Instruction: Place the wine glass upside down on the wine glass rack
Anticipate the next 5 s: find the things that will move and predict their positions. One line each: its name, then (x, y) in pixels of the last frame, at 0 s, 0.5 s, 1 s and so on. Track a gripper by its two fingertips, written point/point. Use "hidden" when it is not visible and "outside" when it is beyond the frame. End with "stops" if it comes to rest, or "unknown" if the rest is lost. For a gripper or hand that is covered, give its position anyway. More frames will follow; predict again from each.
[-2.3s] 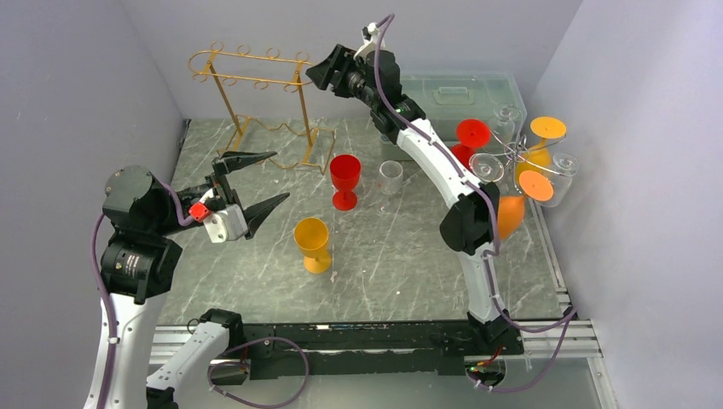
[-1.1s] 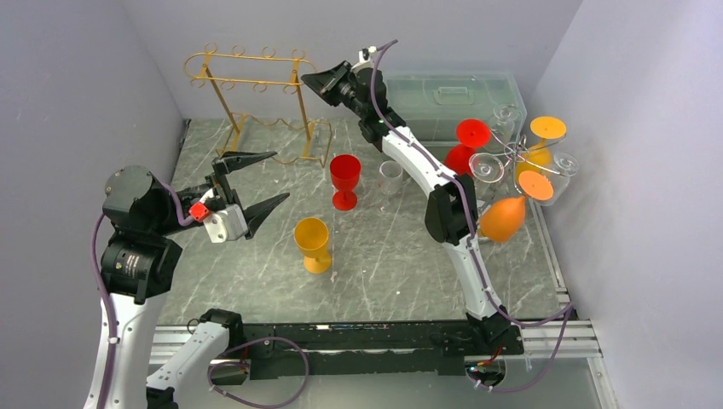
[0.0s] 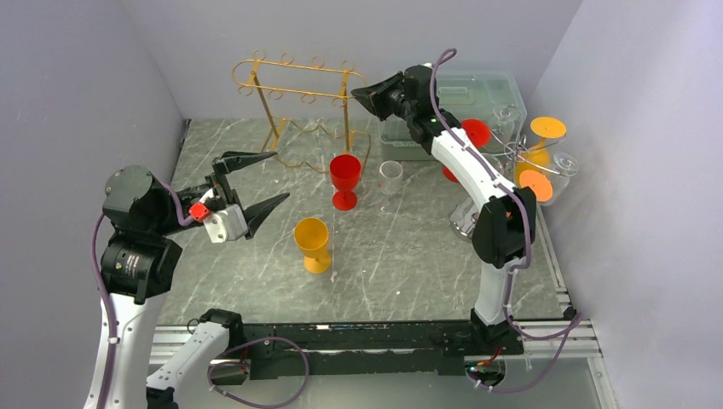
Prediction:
gold wire glass rack: (304, 113) (310, 115) (313, 116) (313, 116) (313, 116) (313, 116) (313, 116) (313, 116) (319, 119) (299, 173) (285, 205)
red wine glass: (345, 181) (345, 181) (345, 181) (345, 181) (345, 181) (345, 181) (345, 181) (345, 181) (341, 186) (292, 247) (250, 294)
yellow wine glass: (313, 243) (313, 243) (313, 243) (313, 243) (313, 243) (313, 243) (313, 243) (313, 243) (313, 243) (298, 284) (286, 317)
robot's right gripper: (355, 92)/(355, 93) (366, 64)/(382, 81) (319, 80)/(344, 76) (298, 102)/(321, 87) (297, 102)/(312, 89) (303, 99)/(303, 99) (307, 94)/(325, 74) (303, 109)/(324, 86) (315, 86)/(317, 84) (324, 139)/(325, 138) (310, 138)/(311, 137)

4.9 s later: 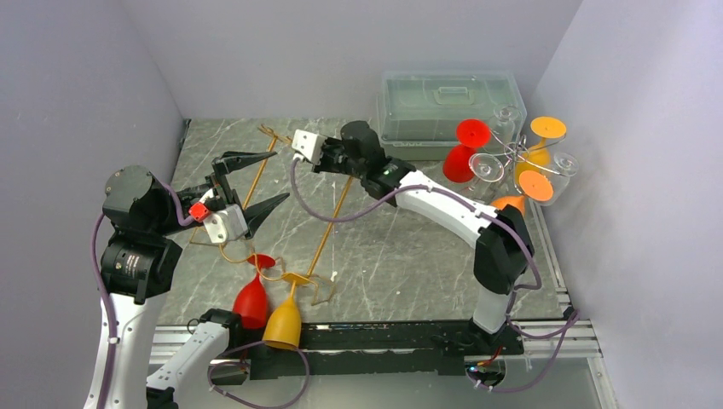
gold wire glass rack: (282, 217) (295, 148) (309, 134) (312, 151) (308, 159) (305, 162) (305, 162) (300, 155) (298, 150) stops
red wine glass: (253, 296) (236, 291) (235, 291) (247, 293) (248, 293) (240, 291) (233, 291) (236, 291) stops
yellow wine glass: (286, 317) (284, 307) (286, 301) stops
robot's right gripper: (314, 148)/(315, 146) (312, 98)/(312, 97) (304, 122)/(304, 121) (302, 137)/(302, 136) (316, 154)/(322, 124) (318, 127)/(344, 91) (369, 131)/(391, 132) (370, 134)/(371, 134) (361, 109)/(374, 111) (339, 140)/(376, 132) (322, 272)/(353, 258)

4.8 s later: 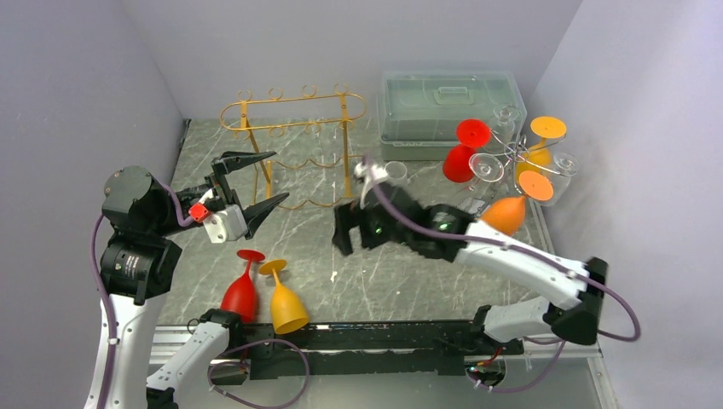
yellow wine glass: (286, 301) (286, 301) (290, 299) (295, 276) (293, 230) (290, 187) (282, 160) stops
robot's right gripper: (335, 239)/(368, 226) (292, 295)/(322, 280) (274, 325)/(302, 308) (303, 298)/(324, 282) (308, 227)/(330, 213) (289, 216)/(308, 196) (278, 189)/(298, 171) (275, 178)/(295, 162) (270, 178)/(296, 160) (275, 194)/(303, 178) (250, 258)/(279, 247)

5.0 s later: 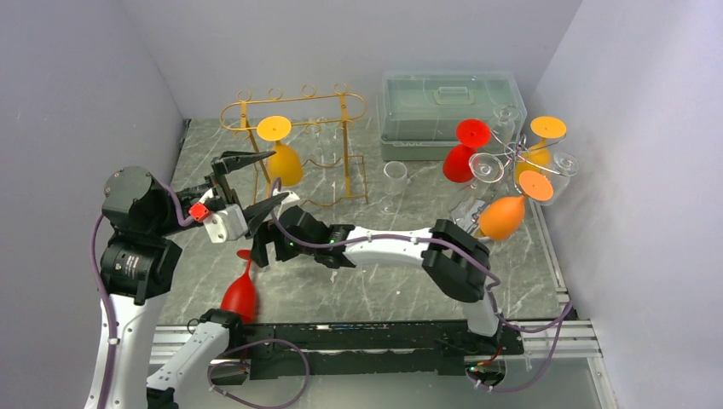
red wine glass: (242, 291) (254, 291) (270, 289) (337, 284) (342, 260) (338, 229) (345, 222) stops
robot's right gripper: (250, 256)/(279, 245) (232, 273)/(256, 269) (250, 270)/(253, 270) (325, 262)/(328, 261) (319, 217)/(322, 216) (319, 218)/(325, 215) (319, 222)/(336, 215) (316, 194)/(337, 185) (322, 207)/(340, 199) (323, 200)/(341, 200) (333, 197)/(346, 205)

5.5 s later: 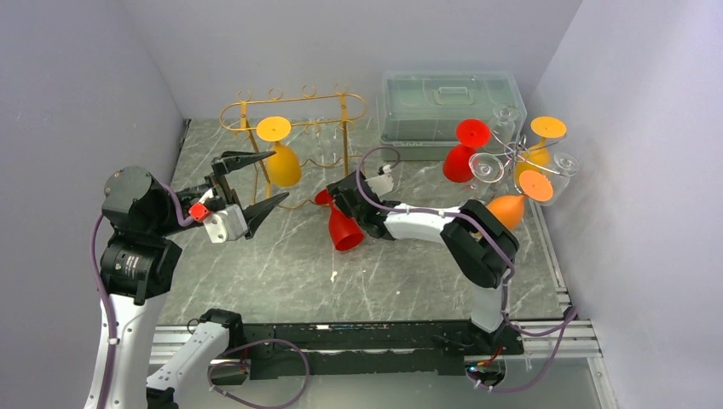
red wine glass: (341, 224) (341, 224) (341, 223) (343, 221) (342, 212) (332, 197) (322, 182) (315, 137) (310, 74) (310, 64) (309, 77)
robot's right gripper: (330, 186)/(338, 197) (324, 184)/(334, 195) (324, 183)/(334, 195) (326, 187)/(329, 192) (327, 180)/(327, 181) (328, 204)/(328, 205) (326, 197)/(326, 197) (333, 113)/(333, 113) (319, 60)/(319, 60) (322, 55)/(322, 55) (320, 75)/(320, 76)

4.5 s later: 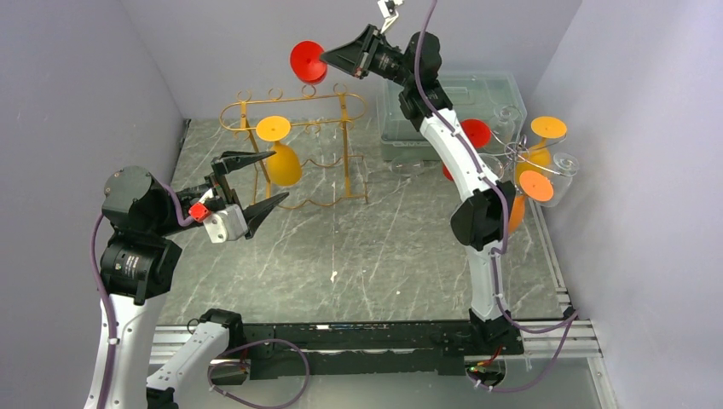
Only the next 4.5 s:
red wine glass: (310, 63) (309, 79) (311, 91) (315, 103) (313, 107) stops
robot's right gripper: (321, 56)/(321, 56) (320, 76)/(320, 76) (321, 82)/(321, 82) (320, 86)/(322, 87) (327, 89)/(333, 91) (337, 142)/(355, 139) (381, 201)/(395, 201) (373, 182)/(385, 182) (360, 173)/(377, 174) (362, 168)/(374, 169)

